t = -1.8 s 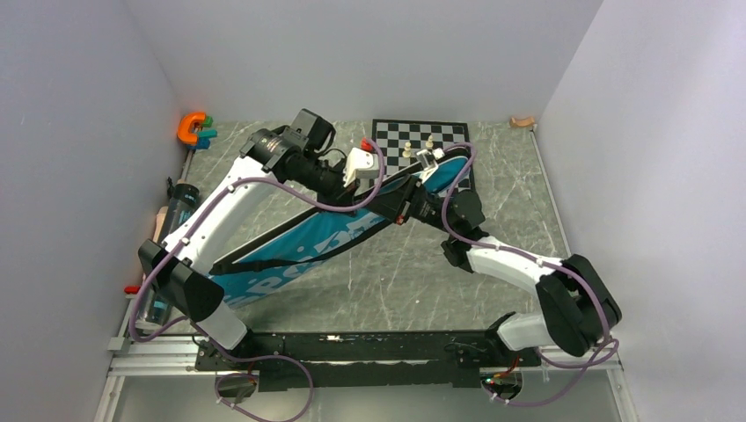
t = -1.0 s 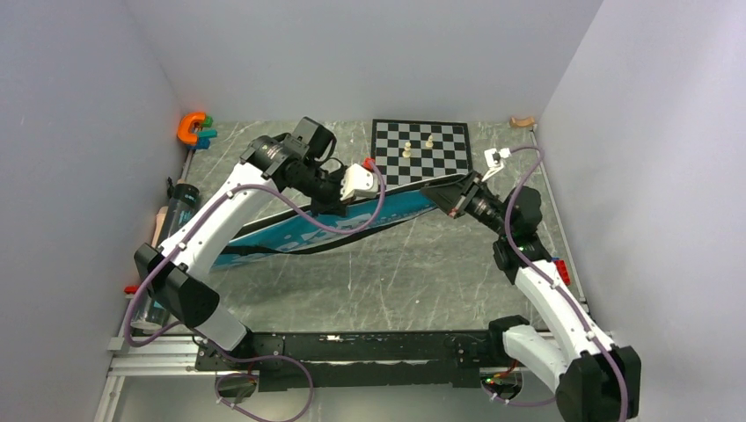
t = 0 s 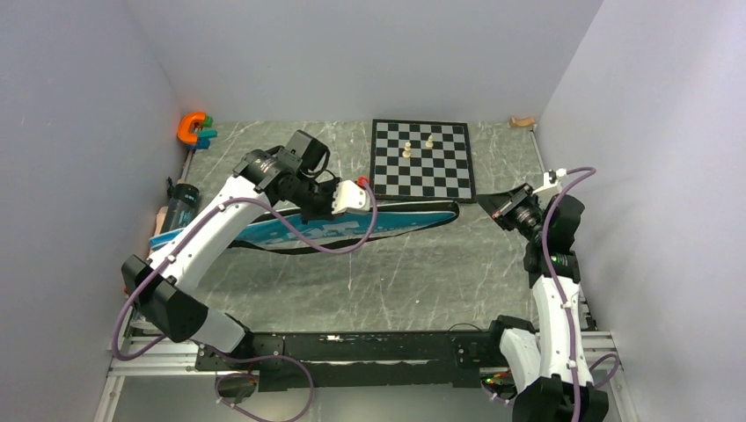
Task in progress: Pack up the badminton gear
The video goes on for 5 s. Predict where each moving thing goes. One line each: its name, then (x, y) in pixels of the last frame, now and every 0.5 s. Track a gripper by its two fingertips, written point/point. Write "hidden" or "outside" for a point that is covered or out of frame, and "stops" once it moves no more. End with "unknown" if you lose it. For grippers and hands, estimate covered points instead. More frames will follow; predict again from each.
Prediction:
blue SPORT racket bag: (301, 228) (314, 229) (331, 224) (336, 218) (339, 237) (334, 250) stops
black shuttlecock tube: (167, 255) (167, 255) (167, 255) (167, 255) (167, 255) (167, 255) (167, 255) (167, 255) (168, 253) (179, 245) (221, 221)
robot's left gripper: (336, 219)/(336, 219) (357, 225)/(357, 226) (376, 222)/(376, 222) (384, 207)/(383, 207) (387, 248)/(387, 248) (375, 245)/(369, 268) (324, 167)/(340, 199) (187, 205)/(222, 217) (150, 255)/(186, 256) (167, 267)/(189, 268) (194, 220)/(213, 232)
robot's right gripper: (477, 196)/(477, 196) (486, 196)/(489, 200) (487, 197)/(489, 200) (483, 202)/(485, 204) (483, 203)/(483, 205) (481, 204)/(482, 206) (469, 197)/(484, 217) (457, 198)/(474, 217) stops

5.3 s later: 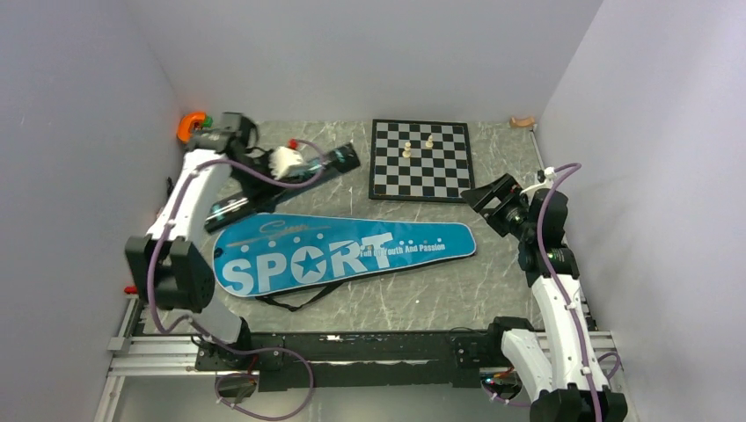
black shuttlecock tube: (282, 188) (365, 205) (382, 205) (388, 211) stops
robot's left gripper: (267, 190)/(274, 211) (347, 191)/(340, 212) (369, 198)/(365, 218) (374, 206)/(371, 229) (372, 204)/(371, 232) (331, 139)/(341, 172) (211, 169)/(243, 176) (215, 210)/(245, 206) (221, 209)/(252, 210) (229, 207)/(262, 212) (233, 202)/(266, 206)
robot's right gripper: (465, 192)/(481, 209) (471, 192)/(489, 210) (471, 194)/(488, 213) (470, 195)/(488, 214) (471, 194)/(489, 214) (476, 190)/(496, 212) (504, 178)/(528, 200) (488, 189)/(517, 204) (496, 190)/(524, 206) (503, 201)/(532, 220) (504, 205)/(534, 222)

